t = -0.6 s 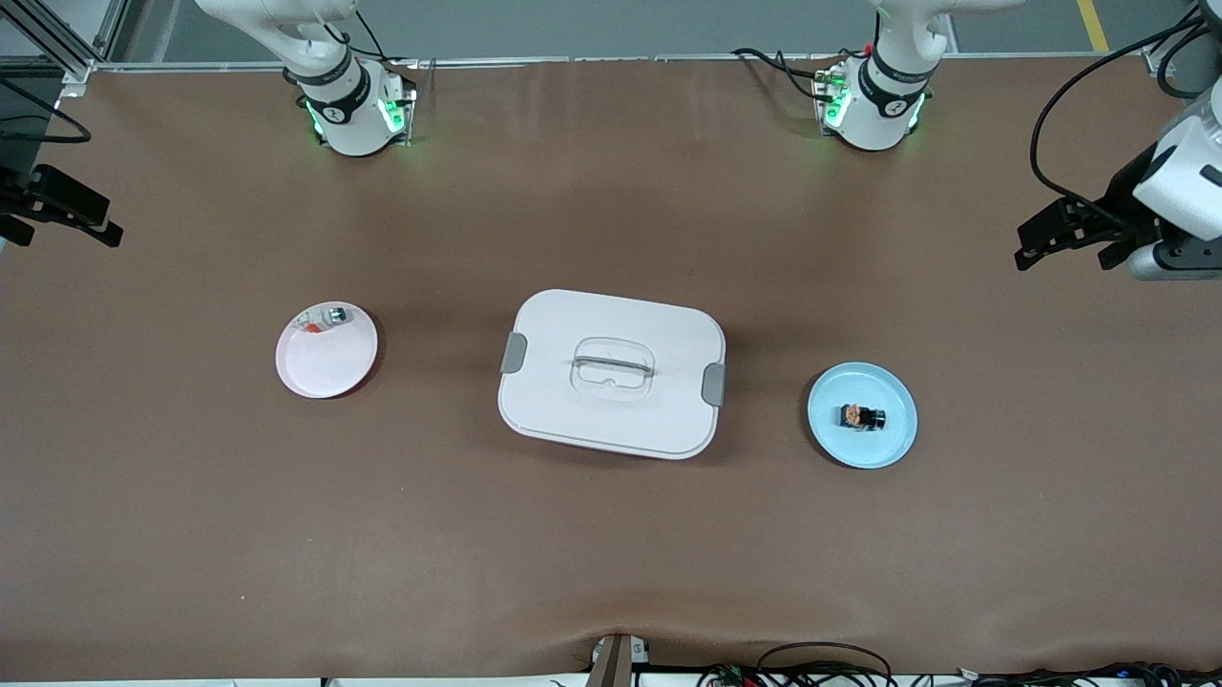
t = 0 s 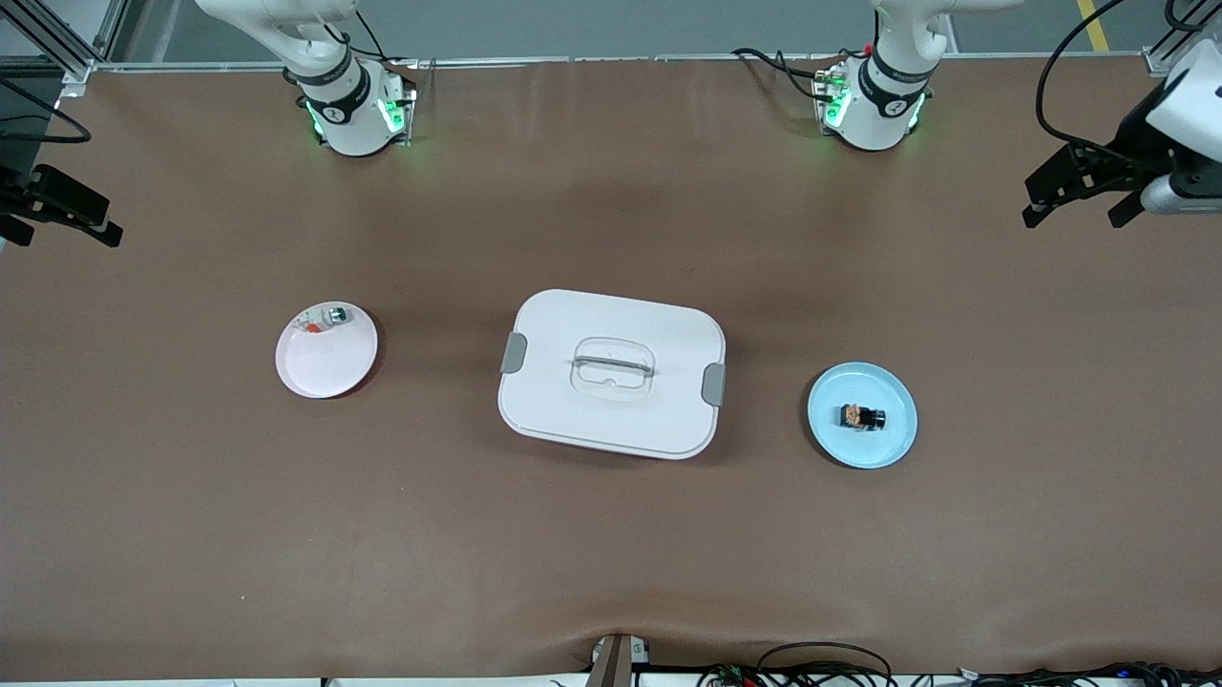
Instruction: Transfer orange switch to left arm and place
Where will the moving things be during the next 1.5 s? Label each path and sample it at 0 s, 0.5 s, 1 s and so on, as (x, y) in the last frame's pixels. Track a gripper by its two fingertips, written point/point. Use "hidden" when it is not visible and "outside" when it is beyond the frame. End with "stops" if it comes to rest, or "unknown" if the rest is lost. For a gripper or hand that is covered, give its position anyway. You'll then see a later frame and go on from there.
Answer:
robot's left gripper: (1028, 223)/(1106, 222) (1025, 202)/(1103, 202) (1028, 203)/(1107, 203) (1017, 197)/(1094, 197)

